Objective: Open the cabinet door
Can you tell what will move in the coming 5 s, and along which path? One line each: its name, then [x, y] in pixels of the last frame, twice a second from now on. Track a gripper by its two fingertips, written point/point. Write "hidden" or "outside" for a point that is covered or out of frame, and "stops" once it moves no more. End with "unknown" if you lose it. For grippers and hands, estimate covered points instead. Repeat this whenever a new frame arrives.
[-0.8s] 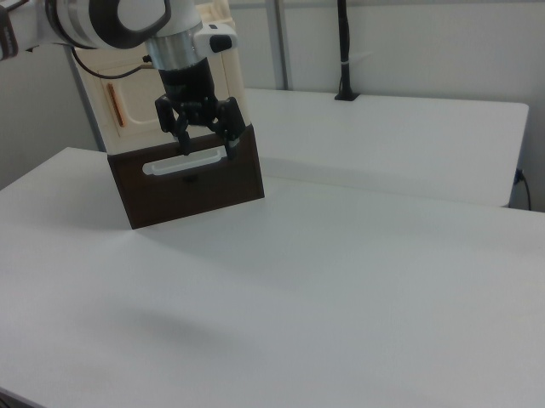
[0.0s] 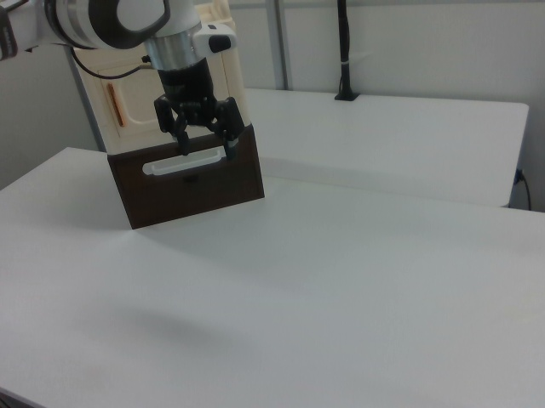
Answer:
gripper: [232, 159]/[191, 154] [232, 159]/[190, 154] [227, 158]/[186, 154] [189, 144]/[147, 145] [155, 113]/[113, 117] [136, 98]/[105, 98] [114, 91]/[92, 91] [113, 90]/[93, 90] [118, 91]/[98, 92] [115, 93]/[109, 93] [115, 93]/[109, 93]

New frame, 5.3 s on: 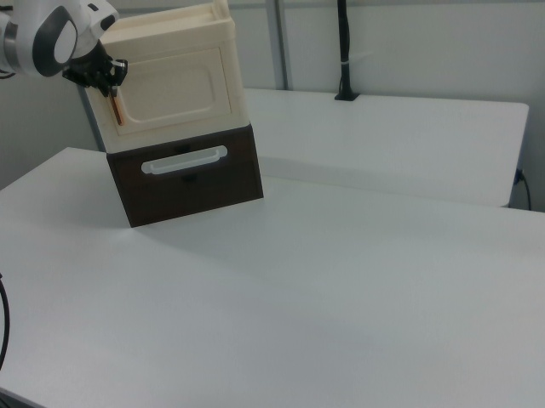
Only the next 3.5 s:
cream cabinet door with orange handle: [166, 91] [181, 95] [195, 98] [210, 102] [227, 99] [244, 96] [259, 94] [258, 95]
gripper: [115, 94]/[109, 94] [117, 101]/[111, 101] [142, 117]/[132, 117] [238, 129]/[198, 124] [299, 138]/[256, 129] [257, 149]/[214, 140] [206, 149]/[166, 140] [203, 155]/[164, 148]

